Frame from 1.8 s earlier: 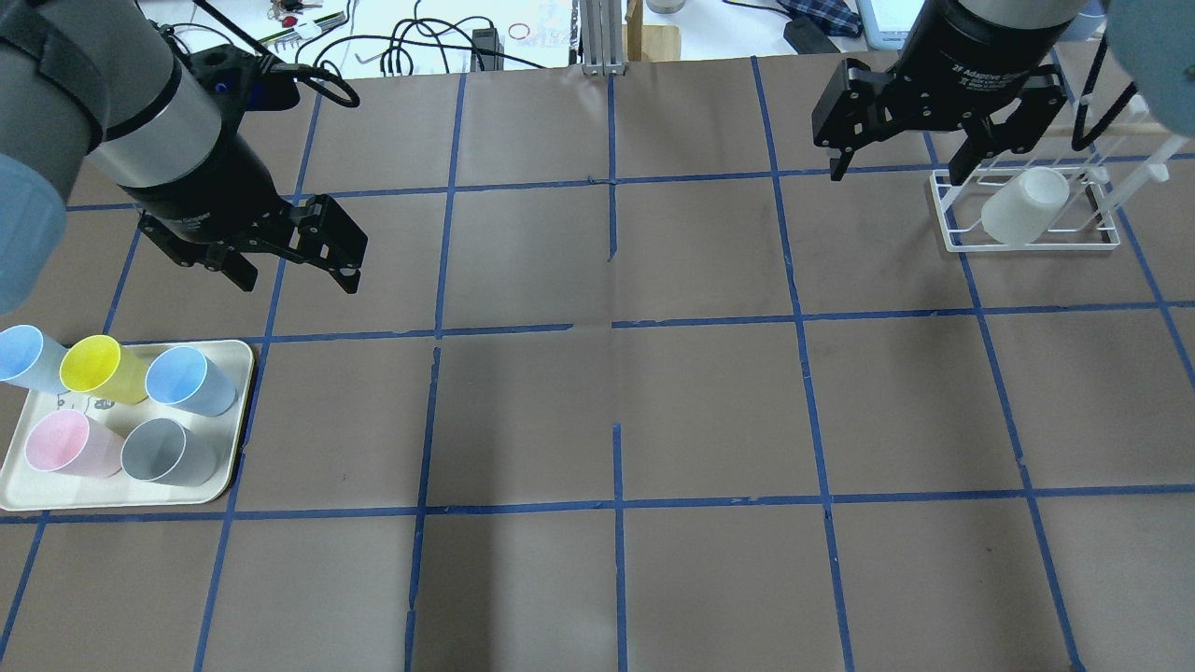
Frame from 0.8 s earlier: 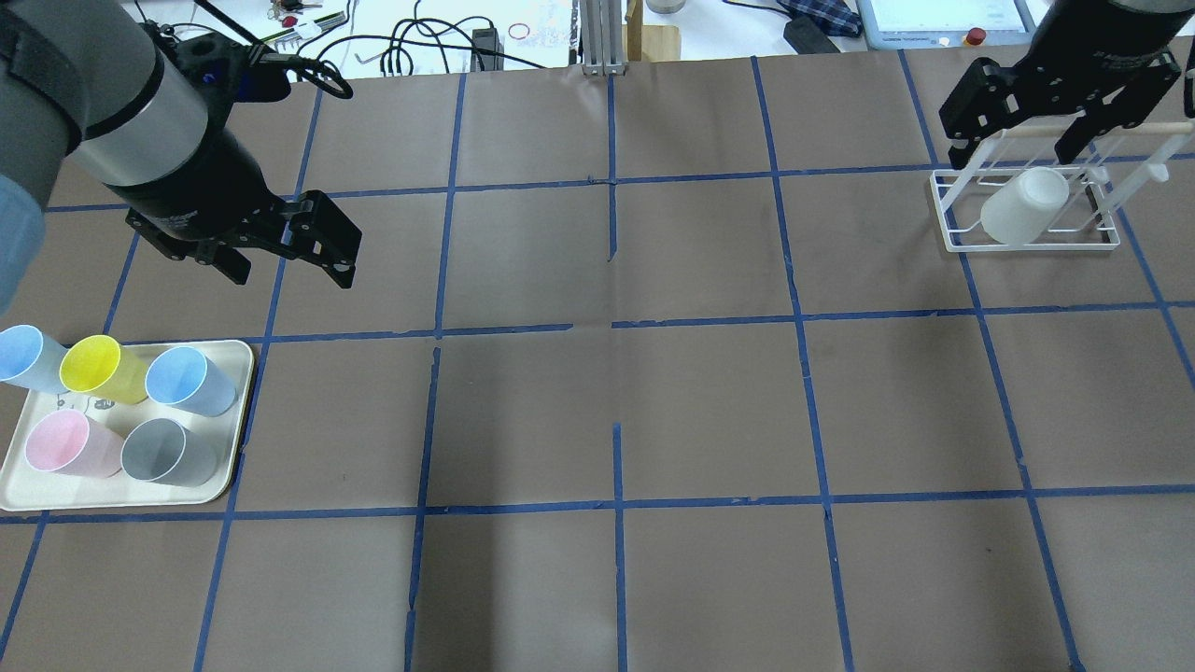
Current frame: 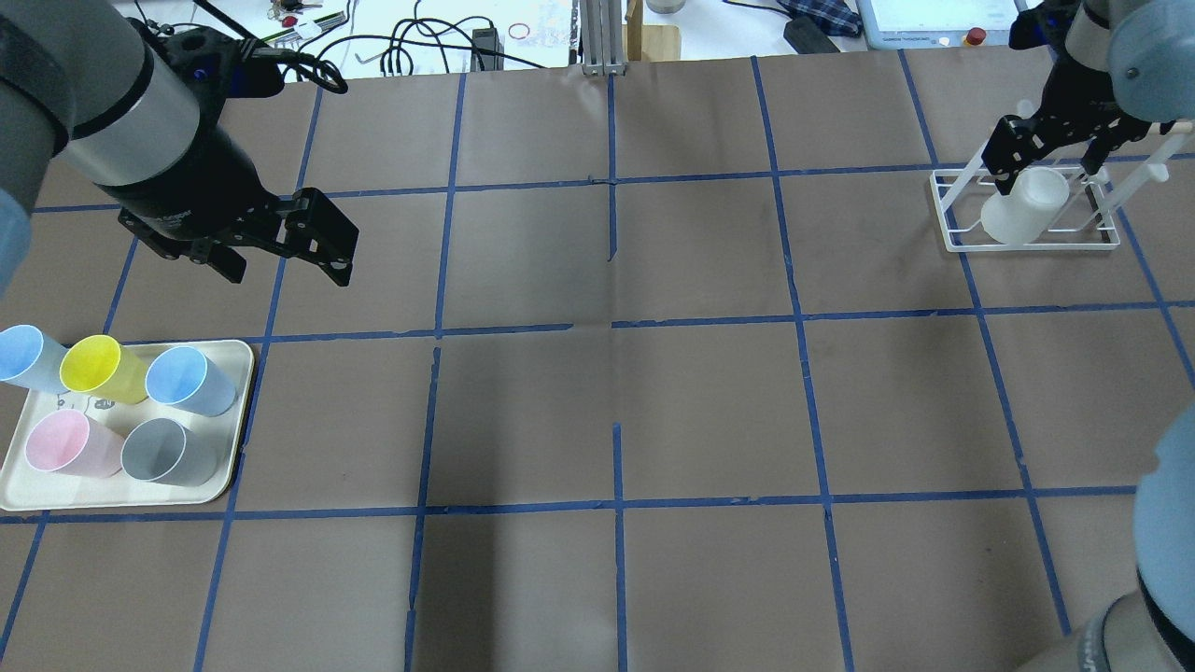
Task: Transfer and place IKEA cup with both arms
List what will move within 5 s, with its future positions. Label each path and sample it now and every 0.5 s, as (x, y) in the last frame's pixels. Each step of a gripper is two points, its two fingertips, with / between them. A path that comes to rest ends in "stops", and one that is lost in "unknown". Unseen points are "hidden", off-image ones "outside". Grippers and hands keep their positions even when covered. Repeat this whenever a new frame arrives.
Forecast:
white plastic cup: (1023, 205) (1023, 205) (1023, 205) (1023, 205) (1025, 204) (1041, 190) (1017, 182) (905, 183) (747, 169) (632, 89) (537, 50)
robot's left gripper: (248, 277)/(344, 278) (249, 278)/(345, 278) (247, 287)/(343, 289) (241, 285)/(337, 286) (232, 280)/(325, 281) (289, 266)/(374, 257) (356, 246)/(430, 223) (374, 211)/(427, 163) (378, 194)/(409, 127) (406, 162)/(415, 76) (403, 107)/(400, 11)
robot's right gripper: (1006, 185)/(1087, 166) (1004, 195)/(1080, 177) (1000, 199)/(1071, 182) (1005, 199)/(1071, 183) (1015, 197)/(1066, 185) (1032, 181)/(1086, 167) (1029, 168)/(1089, 152) (919, 185)/(971, 184) (762, 142)/(794, 185) (658, 50)/(673, 128) (559, 2)/(571, 99)

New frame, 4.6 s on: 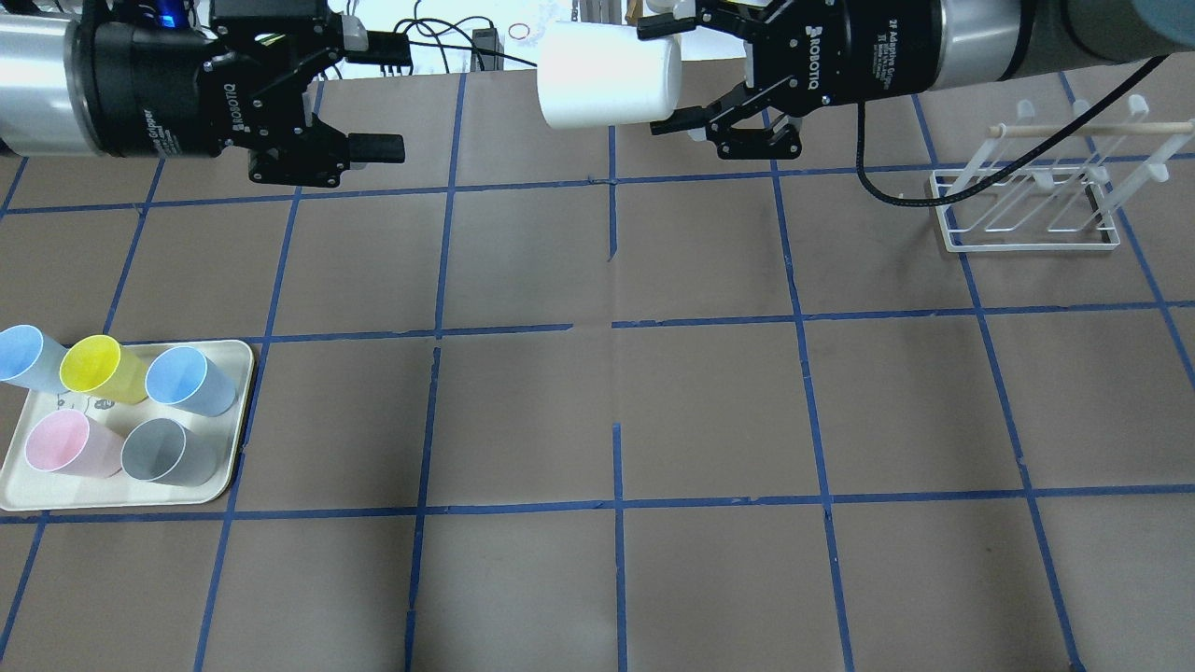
white plastic cup: (609, 75) (515, 43) (497, 41) (497, 47) (497, 47) (499, 49) (499, 53) (499, 60) (434, 96) (336, 175) (221, 256)
robot's left gripper: (407, 149)/(412, 59) (400, 96)/(397, 1) (383, 58)/outside (390, 47)/outside (409, 52)/outside (446, 60)/outside (472, 37)/(473, 11) (471, 24)/(471, 18) (432, 37)/(433, 33) (332, 154)/(334, 152) (240, 245)/(243, 244)
robot's right gripper: (638, 40)/(651, 122) outside/(557, 95) outside/(546, 96) outside/(547, 99) (535, 1)/(547, 100) (535, 3)/(548, 101) (534, 4)/(547, 102) (537, 4)/(553, 113) (550, 5)/(574, 142) (555, 53)/(591, 177) (628, 209)/(699, 273)

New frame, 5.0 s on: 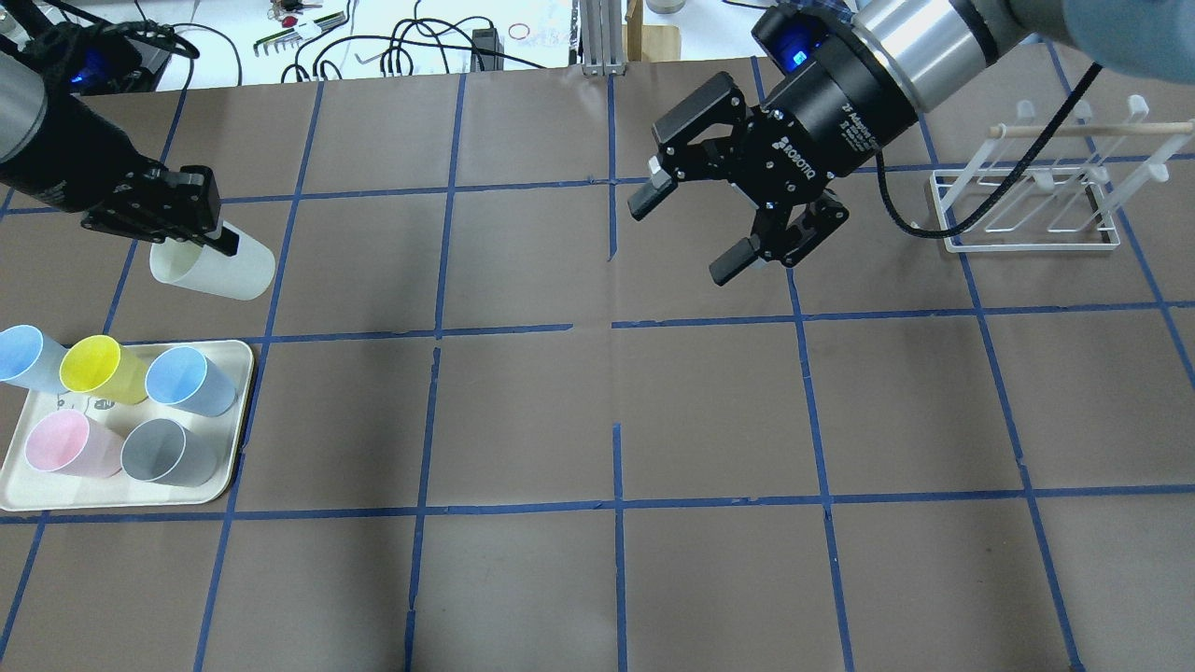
white plastic cup: (213, 261) (119, 263) hidden hidden hidden hidden (0, 441) (0, 442) (2, 440) stops
robot's left gripper: (234, 249)/(237, 248) (153, 265)/(156, 265) (20, 306)/(22, 307) outside outside outside outside outside outside (9, 445)/(12, 445) (19, 448)/(23, 449)
robot's right gripper: (636, 215)/(710, 275) (776, 242)/(867, 252) (865, 189)/(964, 175) (863, 154)/(962, 140) (853, 153)/(953, 144) (795, 169)/(893, 167) stops

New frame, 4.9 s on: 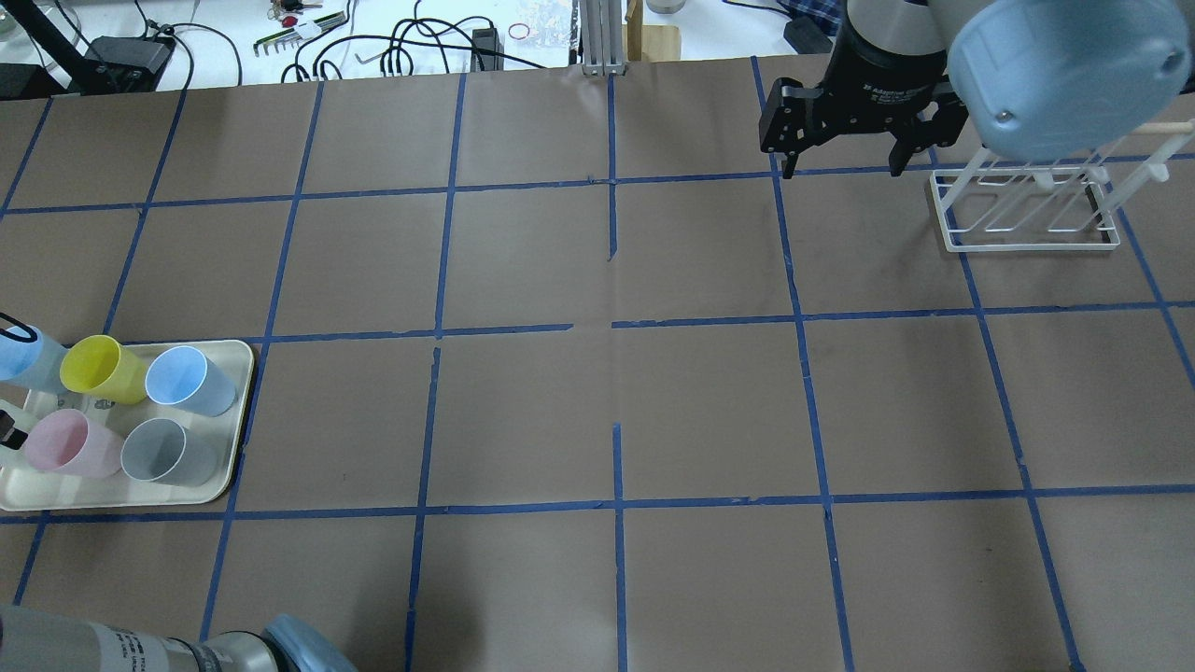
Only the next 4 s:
robot's left gripper: (19, 446)/(22, 446) outside/(30, 455) outside outside outside/(5, 407) (86, 329)/(155, 328) (168, 293)/(262, 289) (249, 299)/(345, 298) (247, 294)/(343, 295)
robot's right gripper: (792, 170)/(890, 168) (791, 169)/(889, 166) (790, 168)/(888, 165) (790, 168)/(888, 165) (792, 168)/(890, 165) (792, 169)/(890, 166) (793, 169)/(891, 166) (774, 168)/(870, 169) (768, 170)/(865, 172)

